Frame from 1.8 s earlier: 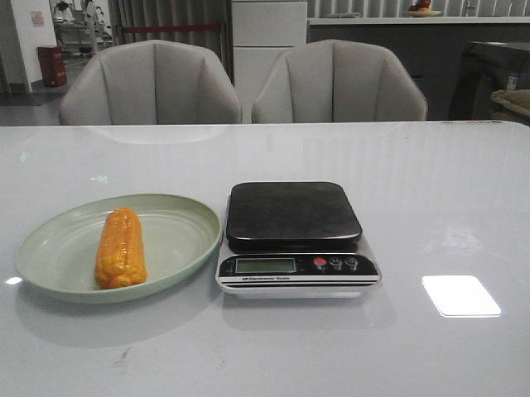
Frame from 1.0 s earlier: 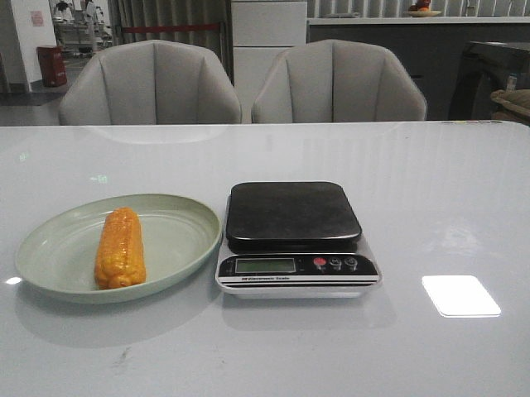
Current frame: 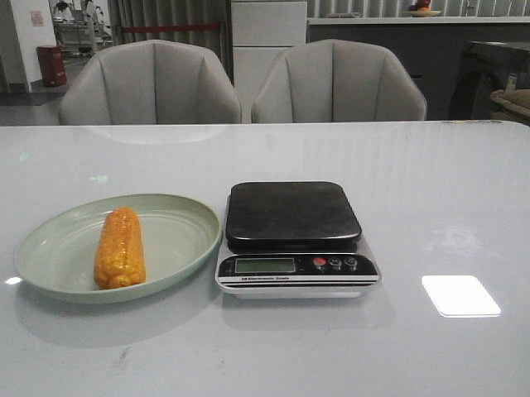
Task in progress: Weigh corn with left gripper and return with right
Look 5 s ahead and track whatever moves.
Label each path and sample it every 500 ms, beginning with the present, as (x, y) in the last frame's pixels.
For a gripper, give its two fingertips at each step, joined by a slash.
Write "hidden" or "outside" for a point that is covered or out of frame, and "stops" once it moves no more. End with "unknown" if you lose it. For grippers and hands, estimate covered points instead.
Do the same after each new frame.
orange corn cob: (121, 249) (121, 249) (121, 249) (130, 238) (161, 205) (277, 199) (291, 202) stops
left gripper: outside outside (33, 205)/(114, 203) (66, 223)/(136, 221) (134, 228)/(187, 227) (253, 220)/(305, 219) (258, 196)/(328, 191) (83, 91)/(162, 79) outside outside outside

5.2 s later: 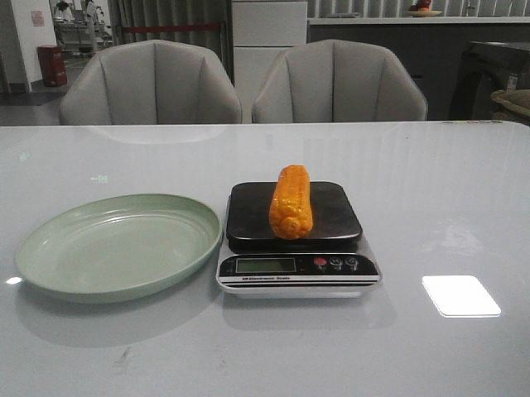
orange corn cob: (291, 202) (291, 202) (291, 202) (291, 202) (291, 202) (291, 202) (228, 178) (143, 227) (124, 246) stops
right gripper: outside outside outside outside (273, 149)/(351, 146) (262, 211)/(326, 211) (198, 186)/(252, 193) (110, 237)/(169, 244) (93, 212)/(169, 219) (225, 102)/(298, 108) (305, 36)/(374, 41)

